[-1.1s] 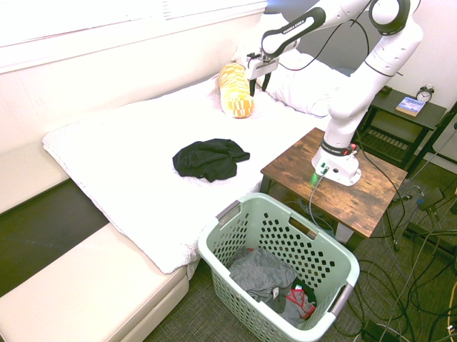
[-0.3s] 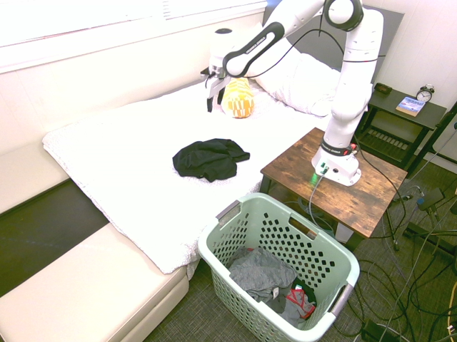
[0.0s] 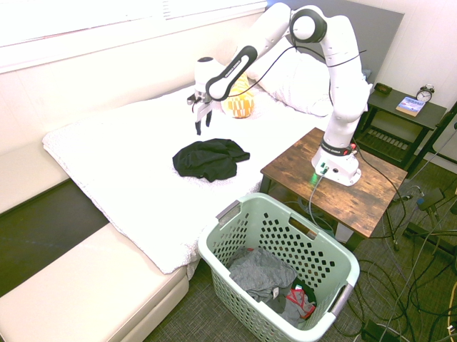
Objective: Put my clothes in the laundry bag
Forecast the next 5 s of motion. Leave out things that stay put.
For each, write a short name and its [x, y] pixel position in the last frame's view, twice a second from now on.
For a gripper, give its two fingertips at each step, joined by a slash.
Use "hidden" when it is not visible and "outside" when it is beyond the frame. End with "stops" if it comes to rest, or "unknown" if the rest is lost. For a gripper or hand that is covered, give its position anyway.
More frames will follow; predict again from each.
black garment: [209, 160] [209, 160] [210, 161] [211, 162] [211, 162] [210, 160] [200, 155] [198, 168] [224, 194] [255, 222] [259, 248]
robot gripper: [199, 135]/[207, 127] [197, 161]/[205, 152] [201, 170]/[209, 161] [206, 169]/[208, 167] [207, 168]/[208, 166] [205, 162]/[207, 160] [196, 140]/[198, 138] [204, 145]/[205, 142] [235, 176]/[235, 173] [268, 213]/[266, 208] [278, 231]/[273, 217]

